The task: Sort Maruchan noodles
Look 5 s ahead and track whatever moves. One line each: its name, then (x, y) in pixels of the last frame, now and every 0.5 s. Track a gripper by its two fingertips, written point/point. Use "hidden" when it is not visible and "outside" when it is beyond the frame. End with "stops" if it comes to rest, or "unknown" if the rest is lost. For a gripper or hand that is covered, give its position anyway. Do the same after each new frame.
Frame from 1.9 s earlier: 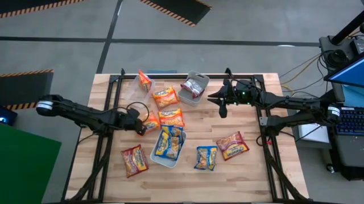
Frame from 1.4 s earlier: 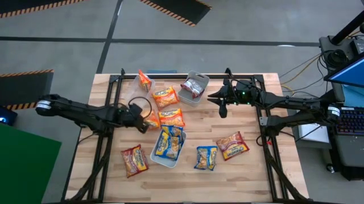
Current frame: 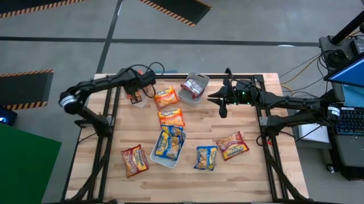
dark red noodle packet: (135, 161) (135, 161) (135, 161) (135, 161) (135, 161) (135, 161) (135, 161) (134, 160) (133, 159) (140, 138) (143, 129)
robot's left gripper: (131, 86)/(131, 86) (136, 84)/(136, 84) (134, 84)/(135, 86) (147, 102)/(148, 104) (145, 123)/(146, 129) (138, 134)/(139, 142) (138, 145)/(140, 152) (137, 148)/(138, 152) (135, 149)/(135, 149) (139, 131)/(139, 131) (142, 120)/(142, 120)
robot's right gripper: (207, 99)/(207, 96) (207, 99)/(207, 96) (207, 99)/(207, 97) (207, 99)/(207, 97) (207, 99)/(207, 97) (207, 99)/(207, 97) (207, 99)/(207, 97) (207, 99)/(207, 97) (207, 99)/(207, 97) (201, 98)/(202, 96) (179, 103)/(180, 96)

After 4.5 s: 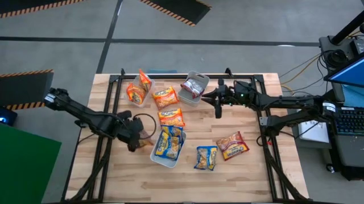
dark red noodle packet: (140, 138) (143, 129) (145, 122) (146, 122) (146, 121) (146, 120) (151, 107) (176, 82) (194, 75) (198, 79) (199, 81)
robot's left gripper: (139, 131)/(139, 131) (142, 120)/(142, 120) (143, 117)/(143, 117) (143, 116)/(143, 116) (144, 117)/(144, 117) (144, 114)/(145, 116) (134, 94)/(139, 100) (136, 96)/(140, 101) stops
robot's right gripper: (201, 98)/(202, 96) (179, 103)/(180, 96) (160, 112)/(161, 103) (152, 121)/(152, 113) (145, 124)/(145, 117) (145, 121)/(145, 121) (150, 109)/(150, 109) (179, 80)/(179, 79) (196, 73)/(196, 73) (199, 77)/(199, 77) (197, 82)/(198, 81)

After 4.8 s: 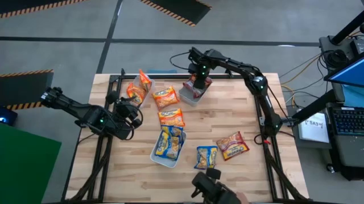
robot's left gripper: (137, 97)/(141, 102) (137, 97)/(141, 102) (137, 97)/(141, 102) (137, 97)/(142, 103) (139, 101)/(143, 106) (144, 106)/(147, 111) (146, 106)/(150, 112) stops
robot's right gripper: (198, 80)/(199, 79) (197, 81)/(197, 81) (196, 74)/(198, 70) (198, 71)/(200, 68) (186, 87)/(188, 84) (190, 138)/(190, 136) (197, 154)/(196, 152) (204, 153)/(204, 150) (199, 155)/(200, 145) (197, 155)/(198, 146) (196, 153)/(196, 149)

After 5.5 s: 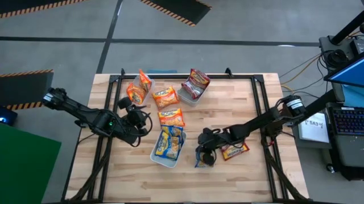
blue noodle packet: (205, 156) (192, 149) (176, 143) (168, 145) (169, 148) (168, 147) (167, 150) stops
robot's right gripper: (195, 151)/(195, 151) (185, 145)/(185, 145) (170, 140)/(170, 140) (161, 140)/(161, 140) (161, 138)/(162, 135) (160, 146)/(160, 144) (158, 149)/(158, 149) (159, 139)/(159, 139) (161, 137)/(161, 137) (163, 148)/(163, 148) (171, 143)/(171, 143)

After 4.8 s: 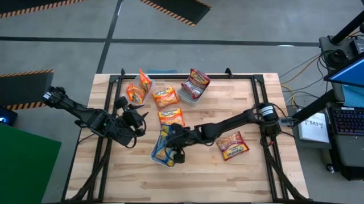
dark red noodle packet: (233, 146) (233, 146) (228, 143) (222, 139) (218, 136) (214, 133) (212, 131) stops
robot's left gripper: (145, 105)/(148, 111) (145, 106)/(148, 112) (145, 106)/(148, 112) (145, 106)/(149, 112) (146, 106)/(149, 112) (163, 115)/(166, 122) (190, 125)/(190, 130) (202, 128)/(202, 129) (210, 130)/(210, 130) (207, 131)/(207, 131) (204, 130)/(204, 130)
robot's right gripper: (164, 147)/(164, 147) (194, 138)/(194, 138) (226, 146)/(226, 146) (225, 141)/(225, 141) (209, 129)/(209, 129) (218, 126)/(218, 125) (220, 124)/(220, 123) (222, 124)/(222, 124) (222, 127)/(222, 127) (226, 133)/(232, 131) (220, 130)/(227, 128)

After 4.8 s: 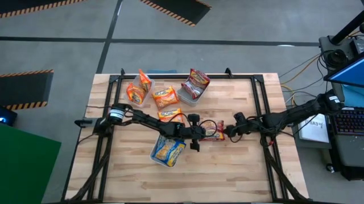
dark red noodle packet: (212, 130) (211, 130) (211, 130) (210, 127) (208, 119) (205, 105) (200, 86) (195, 81) (195, 86) stops
robot's left gripper: (205, 131)/(205, 131) (203, 129)/(203, 129) (203, 129)/(203, 129) (203, 129)/(203, 129) (203, 122)/(203, 122) (182, 115)/(182, 115) (162, 106)/(162, 106) (156, 104)/(156, 104) stops
robot's right gripper: (221, 132)/(228, 130) (219, 129)/(225, 128) (211, 130)/(216, 128) (209, 128)/(211, 126) (210, 123)/(210, 122) (208, 105)/(208, 105) (202, 82)/(202, 82) (195, 76)/(195, 75) (193, 81)/(193, 80) (192, 84)/(193, 83) (192, 81)/(194, 77)

